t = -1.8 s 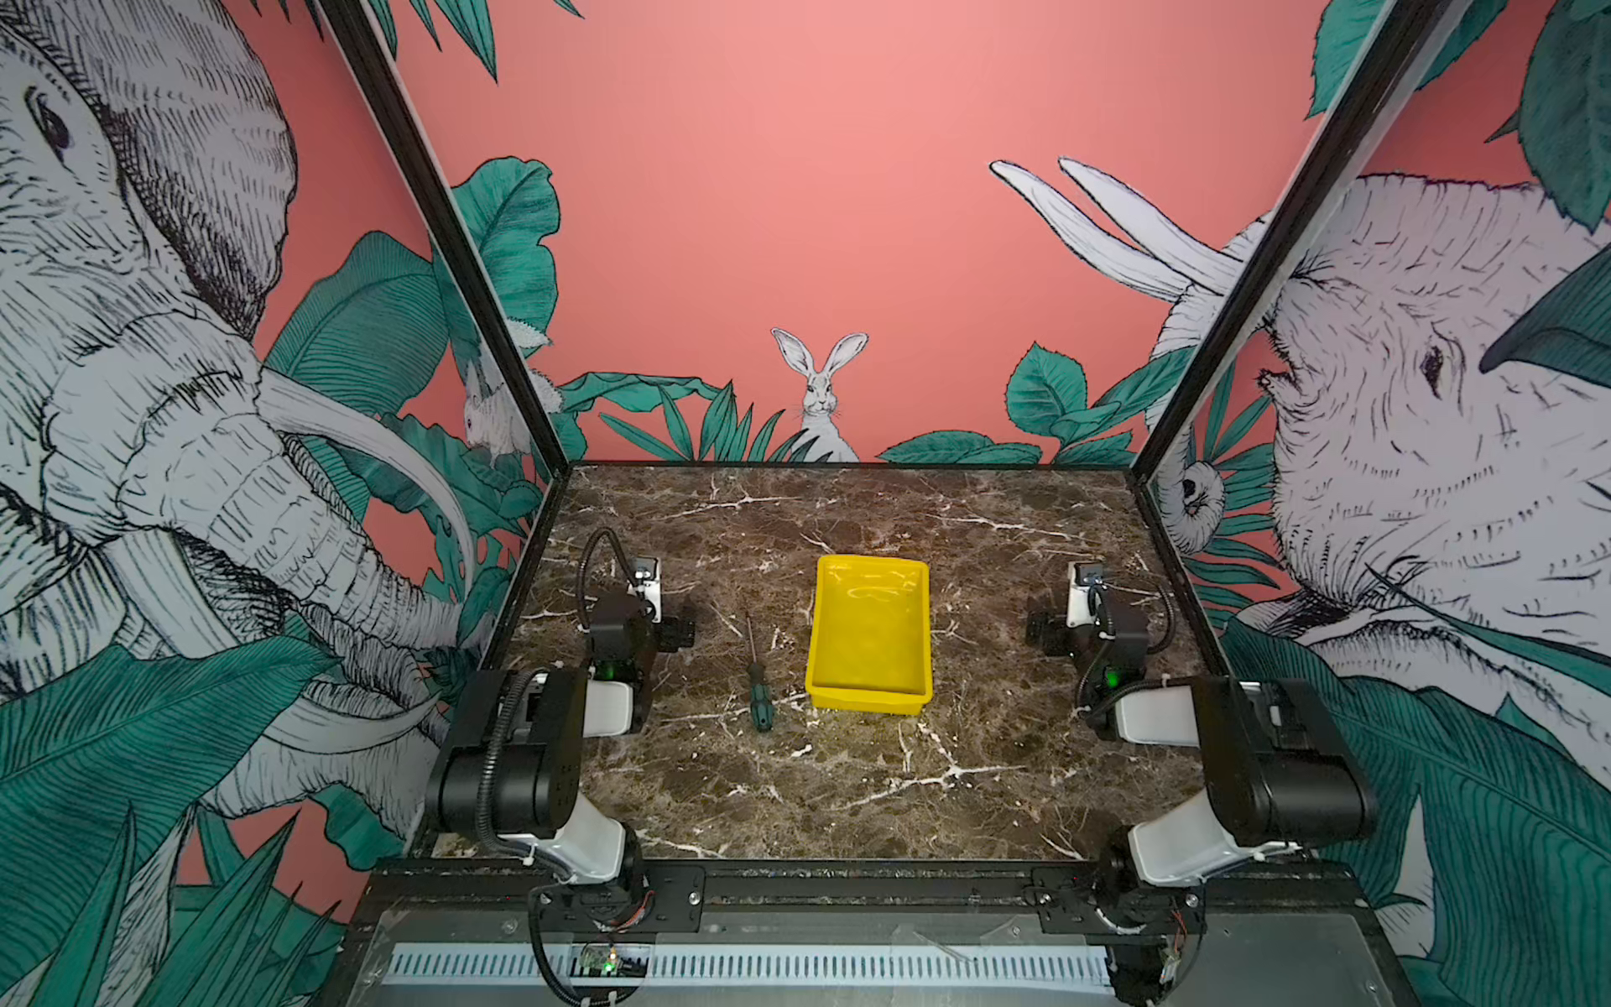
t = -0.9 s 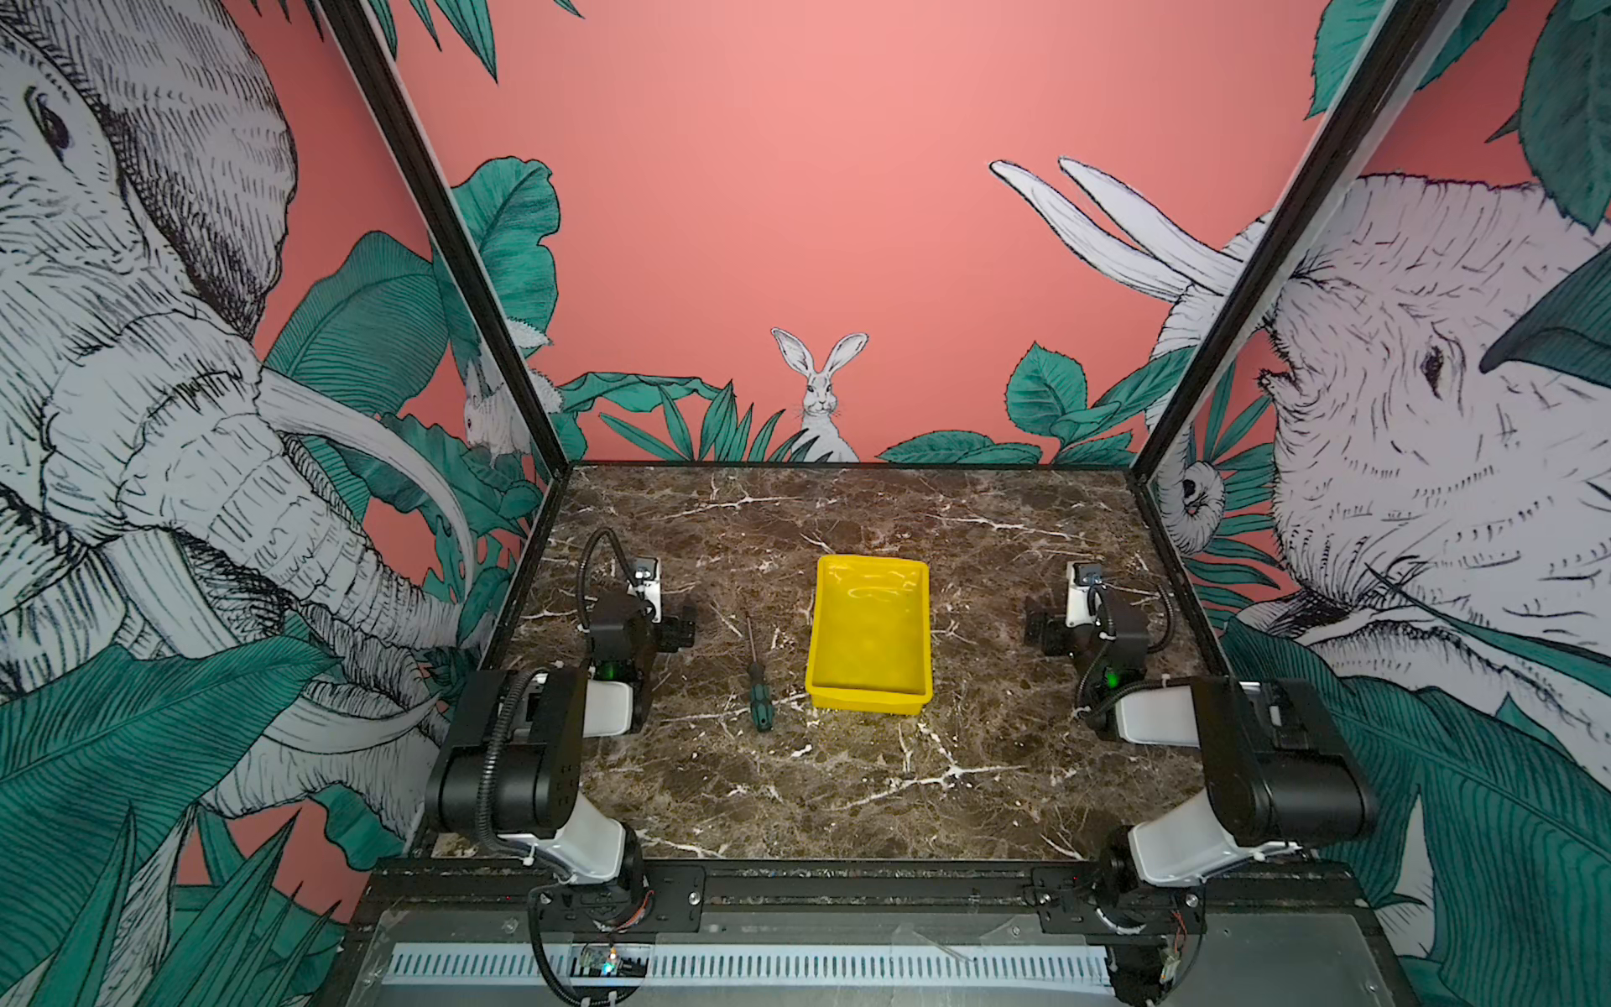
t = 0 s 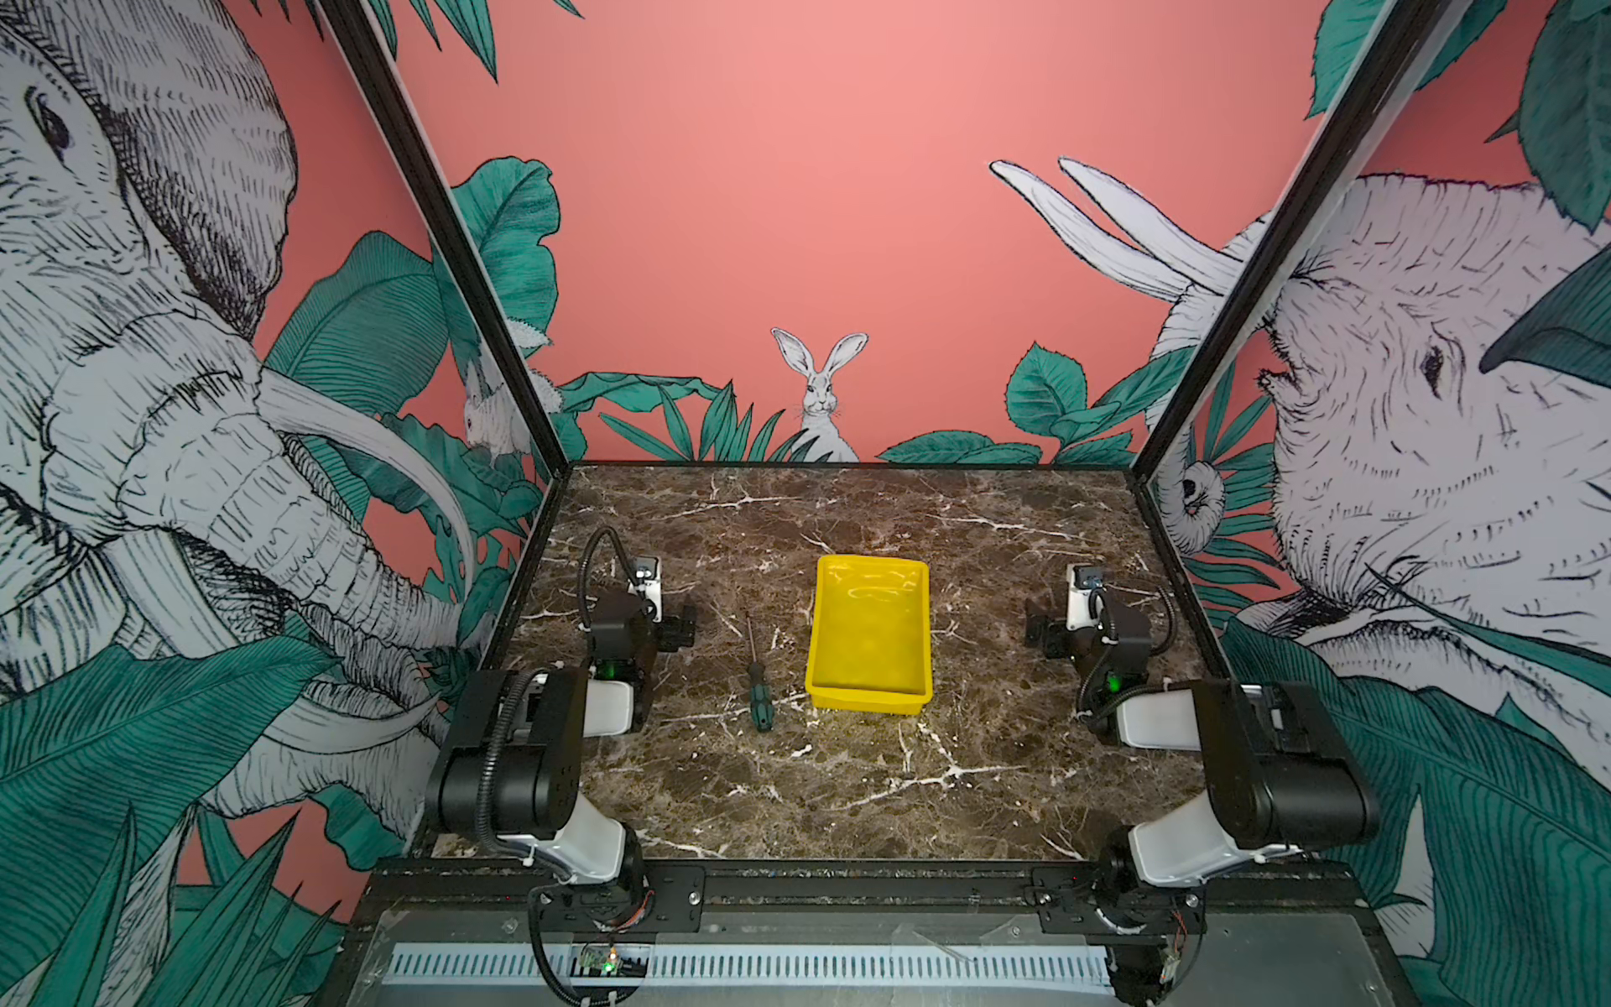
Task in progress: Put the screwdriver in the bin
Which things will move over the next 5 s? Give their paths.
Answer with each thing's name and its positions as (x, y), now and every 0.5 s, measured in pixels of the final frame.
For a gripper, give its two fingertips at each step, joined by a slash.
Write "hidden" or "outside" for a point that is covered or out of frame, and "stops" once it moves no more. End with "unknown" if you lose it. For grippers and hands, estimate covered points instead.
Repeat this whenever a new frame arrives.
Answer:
green-handled screwdriver: (758, 680) (758, 680) (758, 680) (758, 680) (758, 680) (758, 680) (756, 681) (755, 682) (754, 681) (749, 664) (775, 620)
left gripper: (682, 602)/(692, 604) (661, 569)/(672, 572) (652, 565)/(674, 566) (667, 582)/(698, 582) (712, 624)/(748, 627) (738, 665)/(773, 667) (743, 672)/(770, 674) (748, 677)/(767, 680) (749, 676)/(764, 679) (744, 657)/(759, 662) (770, 613)/(785, 618)
right gripper: (1030, 604)/(1040, 602) (1049, 563)/(1061, 559) (1041, 552)/(1062, 549) (1002, 578)/(1032, 570) (941, 624)/(972, 612) (936, 647)/(967, 634) stops

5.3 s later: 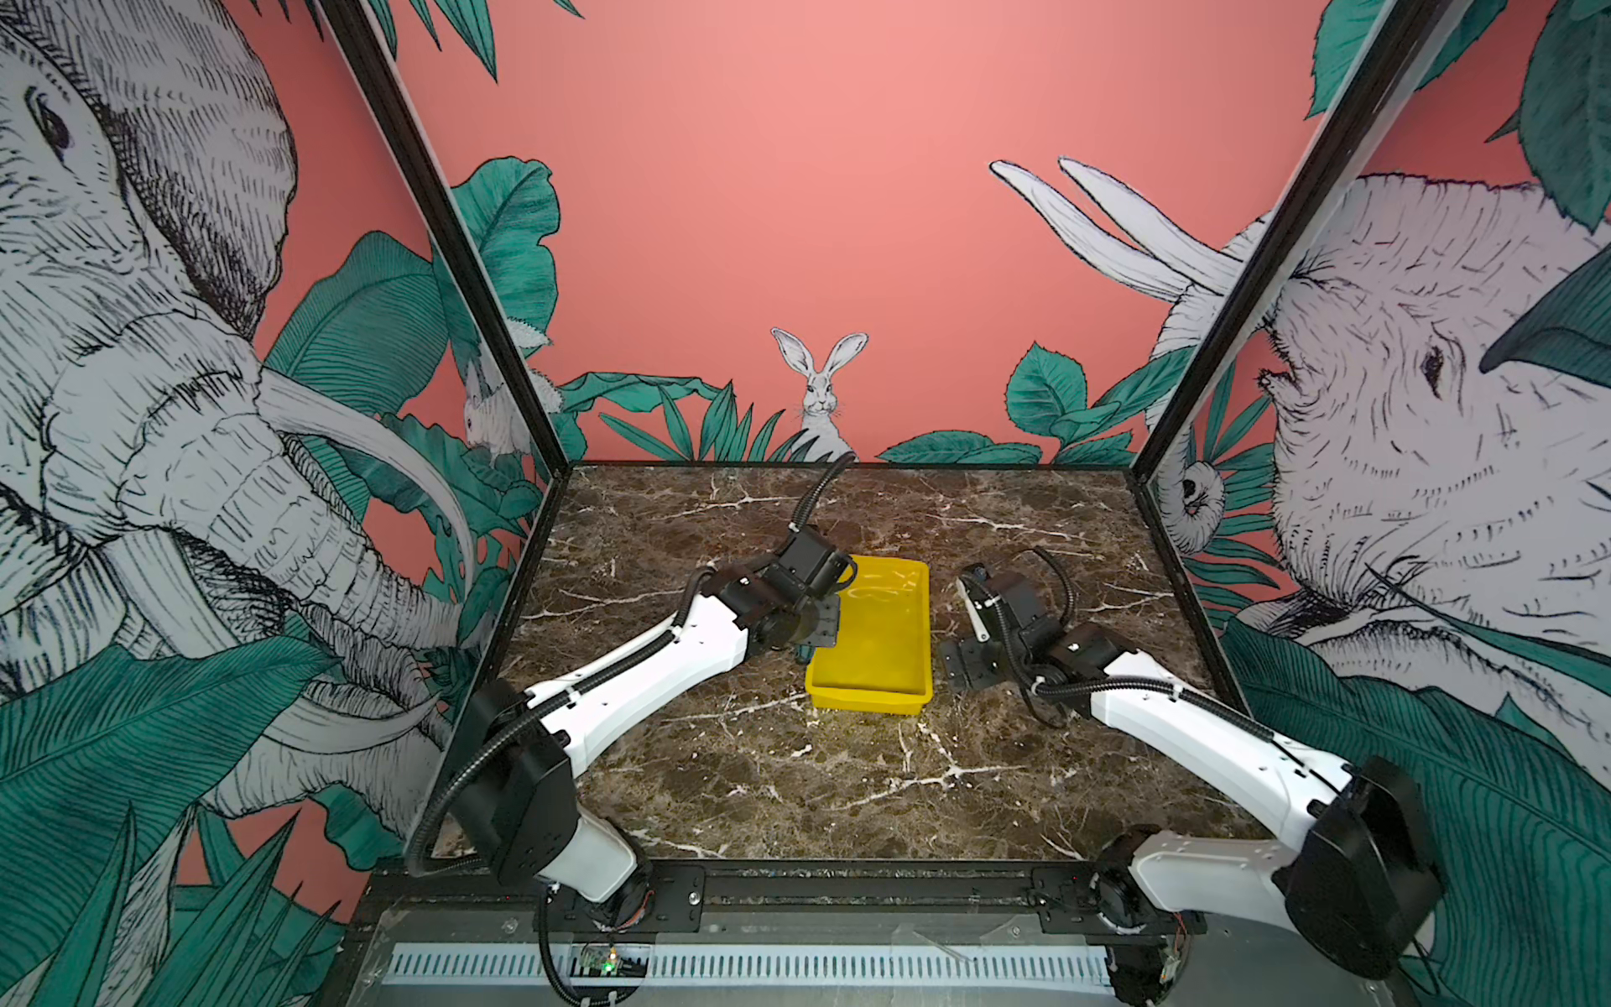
green-handled screwdriver: (821, 617) (857, 628) (869, 640) stops
left gripper: (815, 609)/(831, 617) (854, 620)/(869, 628) (865, 633)/(880, 640) (870, 639)/(892, 648) (850, 592)/(884, 603) (782, 548)/(811, 555) (683, 583)/(702, 588) (692, 600)/(704, 605) stops
right gripper: (941, 652)/(972, 639) (952, 650)/(982, 637) (955, 651)/(986, 639) (960, 653)/(991, 643) (969, 641)/(999, 631) (993, 616)/(1021, 607) (1032, 603)/(1052, 598) (1037, 614)/(1047, 612) stops

